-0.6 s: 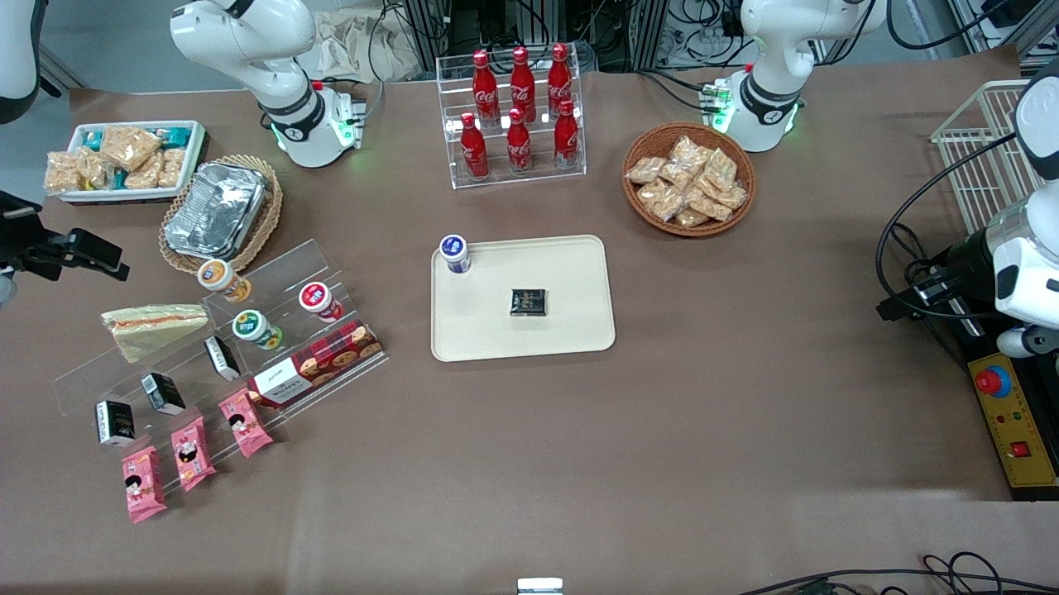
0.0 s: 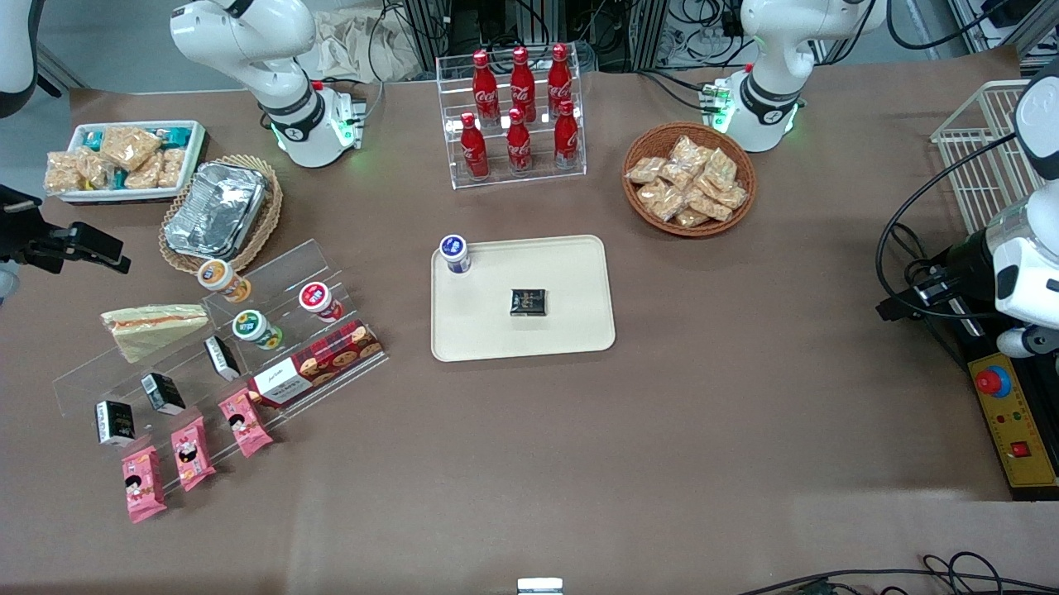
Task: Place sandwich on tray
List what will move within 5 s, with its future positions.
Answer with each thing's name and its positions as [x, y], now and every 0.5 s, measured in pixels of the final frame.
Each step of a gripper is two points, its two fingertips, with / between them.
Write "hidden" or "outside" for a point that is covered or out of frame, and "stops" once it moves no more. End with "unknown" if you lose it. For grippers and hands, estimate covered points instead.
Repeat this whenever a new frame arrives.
wrapped triangular sandwich: [154, 329] [154, 329] [154, 329] [154, 329] [154, 329] [154, 329] [148, 330] [141, 331] [126, 325] [134, 302] [260, 304]
gripper: [66, 267]/[127, 267] [64, 261]/[125, 261] [44, 266]/[101, 270] [34, 290]/[79, 315] [83, 313]/[112, 348] [107, 310]/[130, 347] [128, 312]/[148, 343] [142, 323]/[153, 335] [95, 317]/[106, 322] [108, 296]/[121, 296] [258, 287]/[270, 281]

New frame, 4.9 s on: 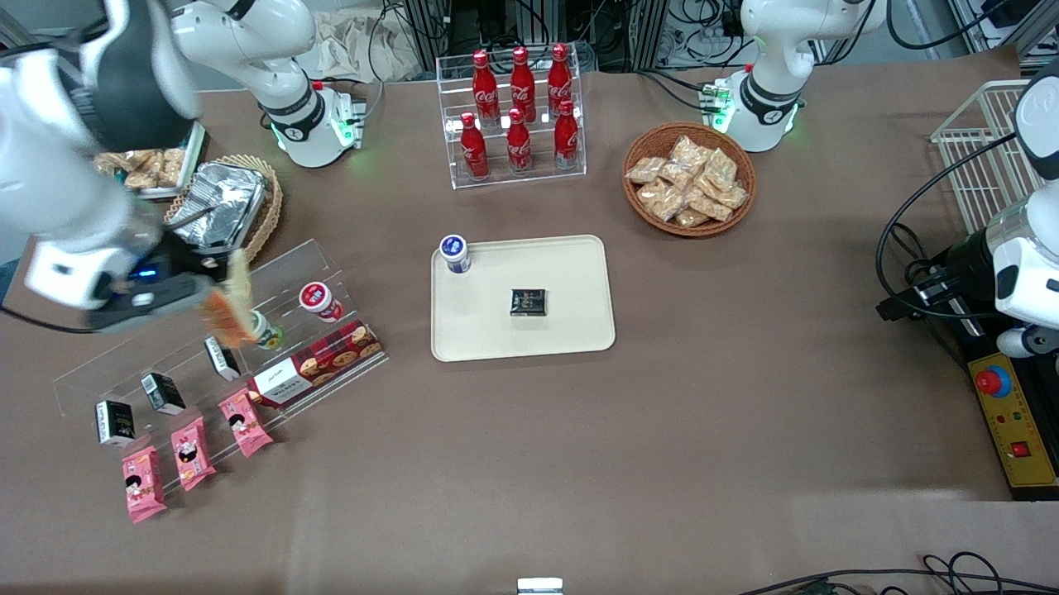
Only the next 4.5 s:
wrapped triangular sandwich: [232, 302] [333, 308] [435, 314] [518, 320] [515, 327] stops
gripper: [209, 295]/[221, 290] [358, 276]/[367, 268] [454, 305]/[459, 296] [507, 315]/[508, 306] [519, 322]/[519, 314] [517, 333]/[515, 320] [498, 350]/[504, 310] [415, 307]/[447, 267] [274, 295]/[329, 263] [128, 291]/[197, 273]

